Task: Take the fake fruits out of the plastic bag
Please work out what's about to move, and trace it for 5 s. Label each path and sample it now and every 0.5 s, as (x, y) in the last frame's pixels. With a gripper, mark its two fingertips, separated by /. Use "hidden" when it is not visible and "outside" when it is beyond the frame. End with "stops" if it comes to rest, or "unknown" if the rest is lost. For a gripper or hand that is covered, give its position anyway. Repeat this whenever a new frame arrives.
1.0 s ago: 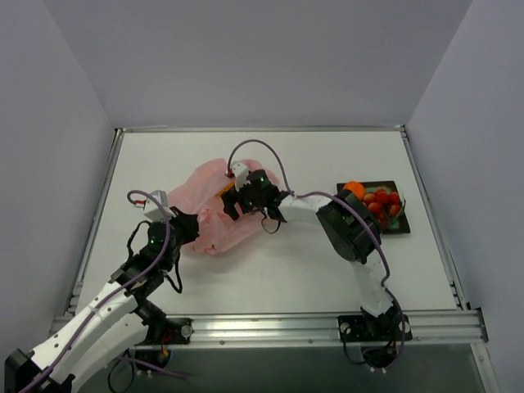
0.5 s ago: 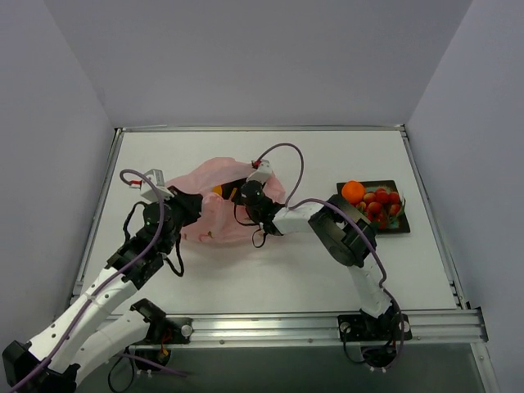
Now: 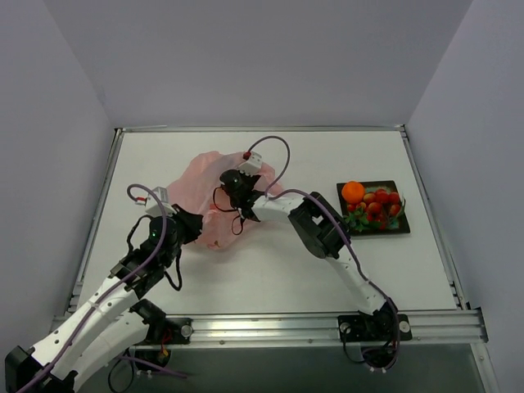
yellow-orange fake mango: hidden hidden (230, 199) (228, 195) (224, 197) (218, 201) (215, 201) (211, 200) (203, 209) hidden (219, 201)
pink plastic bag: (223, 198) (223, 199) (224, 200) (224, 200) (222, 202) (222, 202) (223, 202) (224, 201) (208, 207) (204, 208) (211, 203)
robot's left gripper: (202, 214)/(202, 214) (200, 214)/(200, 214) (195, 213)/(195, 213) (196, 213)/(196, 213) (200, 213)/(200, 213) (200, 213)/(200, 213) (198, 214)/(198, 214) (199, 207)/(199, 207) (183, 223)/(183, 223) (186, 234)/(186, 234) (192, 225)/(192, 225)
robot's right gripper: (213, 169)/(235, 178) (223, 174)/(229, 176) (240, 197)/(244, 197) (243, 217)/(254, 214) (212, 204)/(227, 188) (212, 212)/(223, 198) (220, 210)/(224, 205) (228, 216)/(234, 211) (188, 204)/(210, 192) (195, 199)/(208, 193) (211, 210)/(223, 204)

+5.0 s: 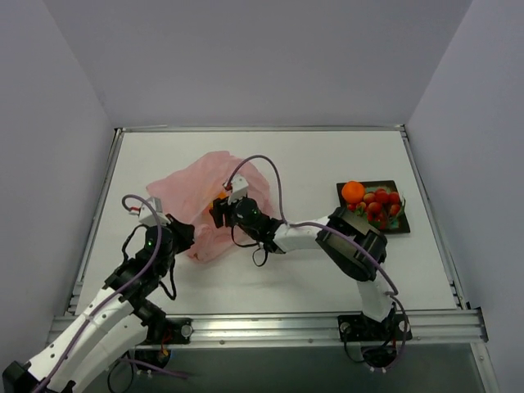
yellow-orange fake mango: (219, 201) (247, 216) (312, 195) (353, 199) hidden (353, 201) (353, 200) (357, 198) (356, 199) stops
pink plastic bag: (211, 203) (214, 198) (216, 198) (216, 199) (217, 199) (217, 199) (217, 199) (217, 199) (217, 199) stops
robot's left gripper: (193, 224)/(193, 224) (190, 209)/(190, 209) (188, 212)/(188, 212) (199, 216)/(199, 216) (199, 216)/(199, 216) (200, 216)/(200, 216) (199, 216)/(199, 216) (199, 217)/(199, 217) (199, 216)/(199, 216) (202, 217)/(202, 217) (198, 192)/(220, 186)
robot's right gripper: (211, 210)/(224, 204) (243, 234)/(256, 227) (335, 194)/(349, 199) (348, 202)/(361, 209) (348, 202)/(363, 210) (346, 206)/(367, 218) (349, 209)/(363, 217) (344, 215)/(354, 221) (340, 210)/(357, 221) (343, 199)/(366, 213) (352, 185)/(377, 196)

